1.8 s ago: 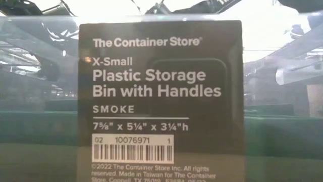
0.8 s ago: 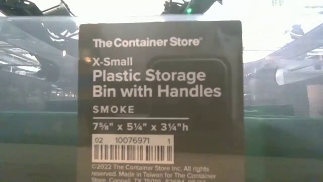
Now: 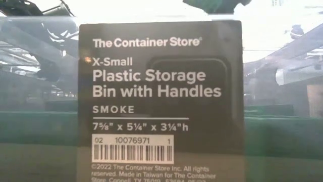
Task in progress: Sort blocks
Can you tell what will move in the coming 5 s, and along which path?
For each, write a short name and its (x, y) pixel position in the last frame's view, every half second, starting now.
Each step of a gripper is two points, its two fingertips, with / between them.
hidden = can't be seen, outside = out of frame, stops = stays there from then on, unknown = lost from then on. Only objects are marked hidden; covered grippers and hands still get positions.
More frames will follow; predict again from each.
right gripper: (212, 6)/(235, 4) outside outside (192, 8)/(225, 5) (160, 23)/(196, 23) (130, 53)/(168, 55) (120, 80)/(154, 81) (118, 97)/(143, 97) (139, 76)/(159, 76) (202, 67)/(223, 67) (246, 77)/(264, 75)

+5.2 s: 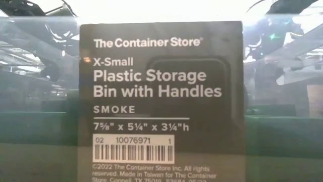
long green block: hidden hidden hidden hidden hidden hidden hidden hidden hidden (97, 12) (117, 104)
right gripper: (262, 83)/(280, 81) (253, 90)/(271, 88) (223, 76)/(241, 76) (178, 52)/(196, 52) (137, 63)/(157, 63) (129, 79)/(149, 79) (122, 61)/(142, 61) (113, 43)/(135, 43) (103, 23)/(128, 22) (91, 8)/(126, 6) outside

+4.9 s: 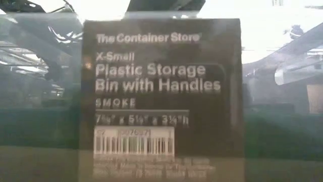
smoke plastic storage bin: (162, 98) (159, 104) (159, 105) (159, 105) (159, 105) (157, 102) stops
long green block: (114, 106) (126, 98) (129, 96) (129, 96) (129, 96) (125, 94) stops
right gripper: outside (131, 6)/(171, 5) (121, 19)/(163, 23) (115, 35)/(153, 38) (112, 46)/(147, 49) (117, 36)/(148, 38) (123, 37)/(153, 39) (150, 15)/(172, 15) (187, 33)/(207, 33) (169, 55)/(196, 55) (154, 81)/(187, 81)

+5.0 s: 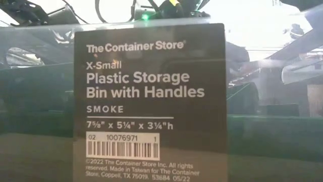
right gripper: (154, 81)/(187, 81) (164, 83)/(189, 83) (189, 96)/(209, 96) (209, 82)/(229, 82) (223, 69)/(243, 69) (216, 62)/(235, 62) (219, 62)/(237, 62) (227, 67)/(244, 68) (219, 65)/(235, 66) (207, 63)/(223, 66) (178, 60)/(197, 62)

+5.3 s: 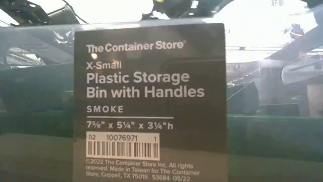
left gripper: (88, 51)/(98, 45) (88, 51)/(98, 45) (88, 51)/(98, 45) (88, 51)/(98, 45) (88, 51)/(98, 45) (88, 51)/(98, 45) (88, 51)/(98, 45) (88, 51)/(98, 45) (88, 51)/(98, 45) (85, 50)/(100, 44) (80, 50)/(102, 40)
right gripper: (154, 56)/(174, 58) (121, 51)/(141, 53) (113, 58)/(134, 61) (110, 70)/(135, 72) (108, 76)/(137, 78) (111, 73)/(141, 75) (126, 64)/(156, 66) (151, 76)/(179, 78) (175, 76)/(201, 78) outside outside

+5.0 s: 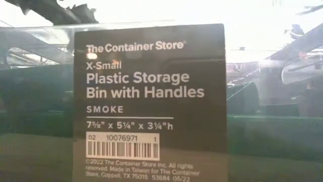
left gripper: (80, 50)/(102, 40) outside outside (61, 58)/(76, 53) (60, 59)/(75, 55) stops
right gripper: outside outside outside (255, 27)/(262, 51) (258, 30)/(259, 49) (263, 35)/(253, 48) stops

